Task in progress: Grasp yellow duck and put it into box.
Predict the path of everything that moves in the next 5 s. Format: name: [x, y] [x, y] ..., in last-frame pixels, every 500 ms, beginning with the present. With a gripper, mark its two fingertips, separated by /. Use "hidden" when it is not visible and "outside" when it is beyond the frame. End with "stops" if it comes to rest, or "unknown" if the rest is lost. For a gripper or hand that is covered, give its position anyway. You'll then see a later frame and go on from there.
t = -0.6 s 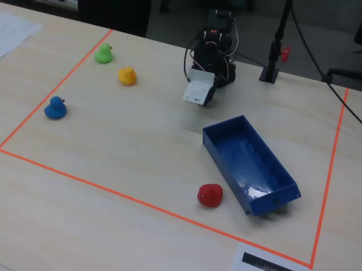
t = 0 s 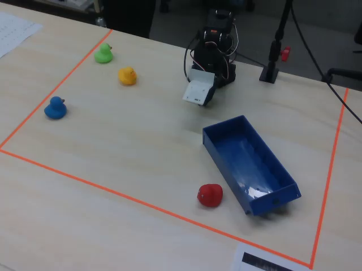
gripper: [201, 106]/[201, 106] [201, 106]/[201, 106] [201, 106]/[201, 106] [201, 106]/[201, 106] [201, 106]/[201, 106] [180, 107]/[180, 107] [96, 67]/[97, 69] [122, 56]/[118, 65] [119, 63]/[116, 74] [125, 62]/[121, 74] [129, 67]/[128, 76]

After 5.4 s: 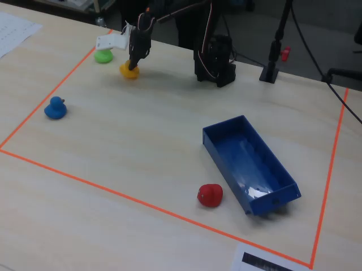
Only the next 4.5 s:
yellow rubber duck: [130, 70] [141, 76] [209, 95] [233, 129] [246, 148] [252, 155] [255, 159] stops
gripper: [130, 66]/[130, 68] [143, 73]/[143, 75] [208, 93]/[210, 94] [240, 129]/[243, 130] [235, 143]/[243, 145] [221, 133]/[236, 136] [183, 103]/[183, 103] [197, 104]/[197, 104] [199, 106]/[199, 106] [200, 106]/[200, 106]

